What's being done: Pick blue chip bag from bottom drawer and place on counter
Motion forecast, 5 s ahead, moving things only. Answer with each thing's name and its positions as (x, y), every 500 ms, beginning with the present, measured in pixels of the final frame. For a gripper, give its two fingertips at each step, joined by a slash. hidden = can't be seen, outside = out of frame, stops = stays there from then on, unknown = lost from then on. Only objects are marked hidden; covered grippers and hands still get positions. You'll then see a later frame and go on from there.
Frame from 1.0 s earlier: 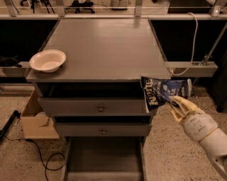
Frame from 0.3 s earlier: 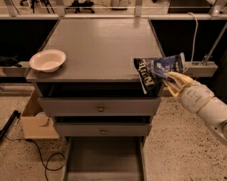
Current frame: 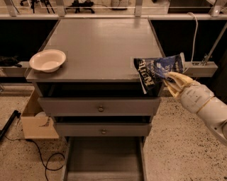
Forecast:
blue chip bag: (158, 71) (157, 59) (152, 51) (147, 45) (141, 39) (133, 35) (123, 39) (123, 38) (123, 37) (122, 38) (120, 40)
robot gripper: (165, 74)/(164, 80) (164, 63)/(163, 68) (160, 54)/(160, 59) (154, 48)/(154, 53) (149, 41)/(149, 46) (141, 37)/(141, 42) (131, 38)/(131, 43) (130, 37)/(131, 43) (129, 36)/(131, 42) (129, 37)/(130, 43) (126, 39)/(128, 44)

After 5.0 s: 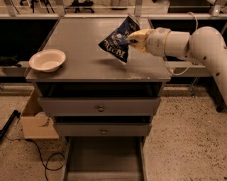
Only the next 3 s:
blue chip bag: (120, 40) (119, 48) (119, 57) (119, 57) (121, 54) (127, 49) (128, 46)
robot gripper: (126, 39)/(128, 44) (126, 46)/(129, 51) (126, 57)/(130, 60) (126, 56)/(130, 60) (130, 53)/(134, 57) (135, 46)/(139, 50) (137, 43)/(140, 48)

